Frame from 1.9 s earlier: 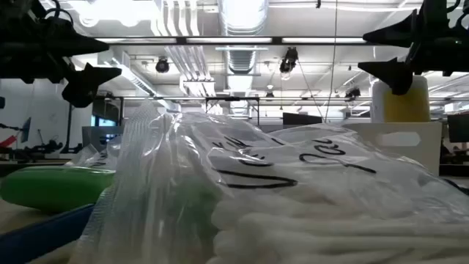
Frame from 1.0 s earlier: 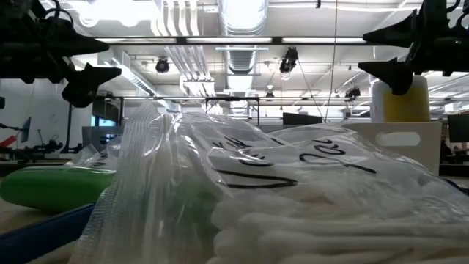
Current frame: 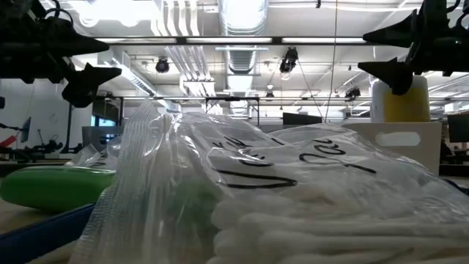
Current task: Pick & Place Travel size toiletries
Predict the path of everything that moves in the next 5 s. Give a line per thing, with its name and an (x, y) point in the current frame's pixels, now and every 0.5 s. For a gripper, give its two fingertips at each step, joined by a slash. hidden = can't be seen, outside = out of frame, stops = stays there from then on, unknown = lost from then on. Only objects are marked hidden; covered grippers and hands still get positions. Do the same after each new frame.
robot's right gripper: (361, 39)/(356, 65) (361, 39)/(356, 65) (361, 39)/(356, 65) (361, 39)/(356, 65) (361, 40)/(356, 63) (365, 18)/(354, 59) outside/(350, 41) outside/(326, 1) (417, 11)/(417, 66) outside outside

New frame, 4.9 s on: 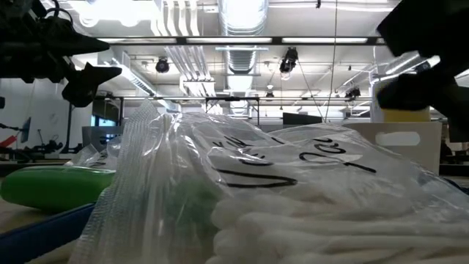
green travel bottle: hidden hidden hidden hidden (434, 45) (405, 74) hidden hidden hidden hidden hidden
robot's left gripper: (119, 75)/(108, 53) (119, 75)/(108, 53) (119, 77)/(108, 54) (119, 77)/(108, 55) (119, 77)/(108, 55) (119, 77)/(108, 55) (119, 77)/(108, 55) (119, 80)/(109, 58) (119, 80)/(109, 58) (118, 85)/(118, 55) (115, 69)/(112, 36)
robot's right gripper: outside outside outside outside outside (379, 75)/(401, 84) (358, 129)/(378, 134) (353, 146)/(380, 151) (313, 86)/(347, 104) (303, 22)/(340, 64) outside/(373, 46)

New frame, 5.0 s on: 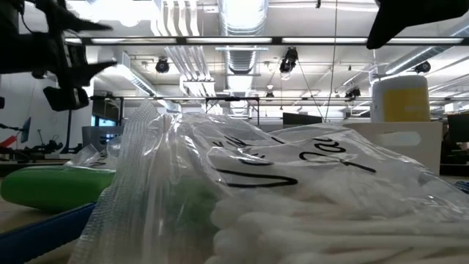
green travel bottle: (64, 188) (64, 188) (64, 188) (64, 188) (79, 162) (117, 96) (154, 29) (200, 12) (240, 7) (245, 6) (250, 5)
robot's left gripper: (115, 69)/(112, 36) (75, 40)/outside (104, 64)/(63, 19) (108, 120)/(38, 103) (106, 198)/(29, 207) (92, 193)/(38, 197) (132, 52)/(104, 29) (223, 19)/(220, 4) (249, 11)/outside (259, 6)/outside (261, 7)/outside
robot's right gripper: outside/(373, 46) (355, 7)/(392, 58) (362, 6)/(391, 52) (371, 3)/(395, 49) (376, 7)/(396, 50) outside/(385, 42) outside/(348, 14) outside outside/(274, 8) outside/(271, 10) outside/(271, 15)

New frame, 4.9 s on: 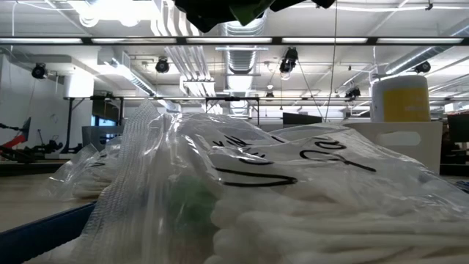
green travel bottle: (249, 4) (253, 6) (258, 8) (260, 10) hidden hidden hidden hidden hidden hidden hidden
clear bag of cotton swabs: (98, 172) (98, 172) (98, 172) (98, 172) (98, 172) (98, 172) (98, 172) (96, 172) (91, 173) (98, 165) (129, 115)
robot's left gripper: (261, 7)/outside (257, 17)/(255, 5) (257, 16)/(256, 2) (244, 41)/(242, 17) (190, 98)/(183, 83) (142, 122)/(112, 107) (122, 149)/(85, 141) (107, 168)/(80, 163) (97, 177)/(62, 159) (103, 155)/(91, 146) (120, 112)/(120, 112)
robot's right gripper: outside/(271, 11) outside/(271, 16) outside/(272, 11) (305, 24)/(309, 37) (374, 80)/(386, 81) (353, 124)/(371, 124) (335, 100)/(362, 106) (343, 70)/(376, 86) (345, 74)/(378, 89) (344, 72)/(369, 87) (353, 32)/(364, 46)

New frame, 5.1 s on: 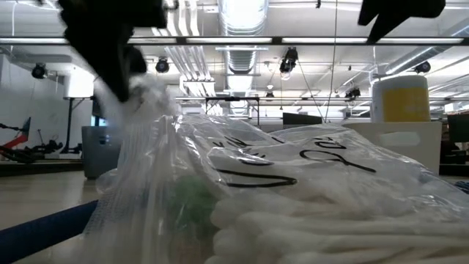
clear bag of cotton swabs: (136, 103) (182, 104) (216, 106) (198, 113) (191, 120) hidden hidden hidden hidden hidden hidden
small white plastic-wrapped packet: (123, 183) (123, 183) (123, 183) (123, 183) (123, 183) (123, 183) (123, 183) (123, 183) (116, 183) (111, 167) (192, 67)
robot's left gripper: (134, 93)/(134, 93) (204, 53)/(204, 53) (213, 99)/(213, 99) (193, 116)/(195, 114) (190, 122)/(200, 111) (188, 114)/(201, 99) (157, 79)/(156, 54) (141, 153)/(146, 133) (148, 187)/(140, 168) (140, 163)/(139, 159) (191, 46)/(191, 46)
robot's right gripper: (363, 25)/(372, 40) outside/(411, 13) outside/(414, 13) (393, 10)/(407, 25) (395, 17)/(410, 31) (398, 21)/(415, 36) (407, 24)/(425, 41) (409, 23)/(427, 42) (410, 23)/(428, 42) (414, 40)/(428, 52) (407, 26)/(418, 41)

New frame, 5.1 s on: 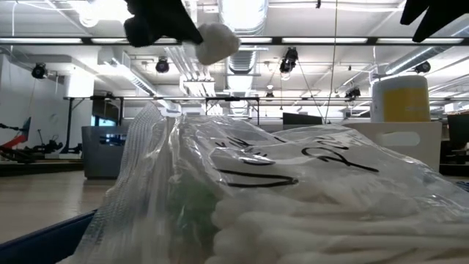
small white plastic-wrapped packet: (213, 43) (211, 82) hidden hidden hidden hidden hidden hidden hidden hidden hidden
clear bag of white cotton items: hidden hidden hidden hidden hidden hidden hidden hidden hidden (251, 89) (229, 91)
robot's left gripper: (200, 40)/(200, 40) (203, 92)/(203, 92) (207, 135)/(208, 135) (203, 123)/(206, 128) (205, 65)/(207, 56) (222, 112)/(224, 91) (246, 157)/(244, 145) (264, 163)/(260, 148) (263, 157)/(260, 153) (250, 88)/(250, 88) (219, 47)/(219, 47)
robot's right gripper: (404, 24)/(416, 40) (399, 22)/(415, 41) (398, 27)/(415, 43) (395, 25)/(418, 46) (407, 19)/(428, 47) (403, 6)/(420, 40) (411, 8)/(428, 40) (411, 14)/(431, 48) (415, 17)/(429, 47) (418, 12)/(425, 39) (394, 10)/(402, 31)

